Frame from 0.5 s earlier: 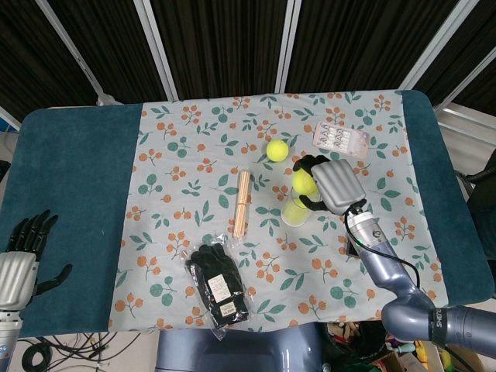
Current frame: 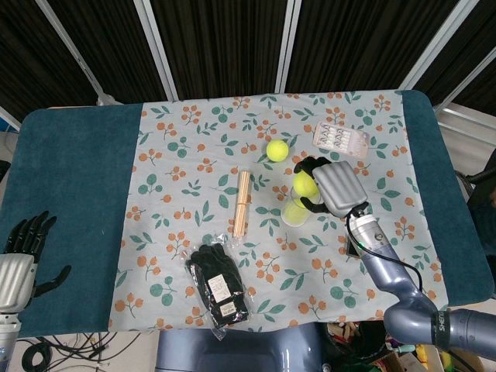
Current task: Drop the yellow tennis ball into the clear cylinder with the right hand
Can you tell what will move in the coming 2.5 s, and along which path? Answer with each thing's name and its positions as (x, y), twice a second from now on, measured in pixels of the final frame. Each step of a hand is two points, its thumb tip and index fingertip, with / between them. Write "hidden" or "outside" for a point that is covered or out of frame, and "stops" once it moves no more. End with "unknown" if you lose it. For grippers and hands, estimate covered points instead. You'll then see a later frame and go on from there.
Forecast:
yellow tennis ball: (306, 183) (312, 184) (307, 189) (304, 198) stops
left robot hand: (69, 267)/(55, 218) (71, 267)/(57, 217) (71, 266)/(57, 217) (70, 265)/(57, 216) (71, 266)/(58, 216) (74, 272)/(64, 223)
right robot hand: (301, 198)/(295, 171) (307, 200)/(299, 168) (305, 206)/(295, 155) (318, 205)/(310, 148) (403, 244)/(412, 189) (425, 279)/(436, 230)

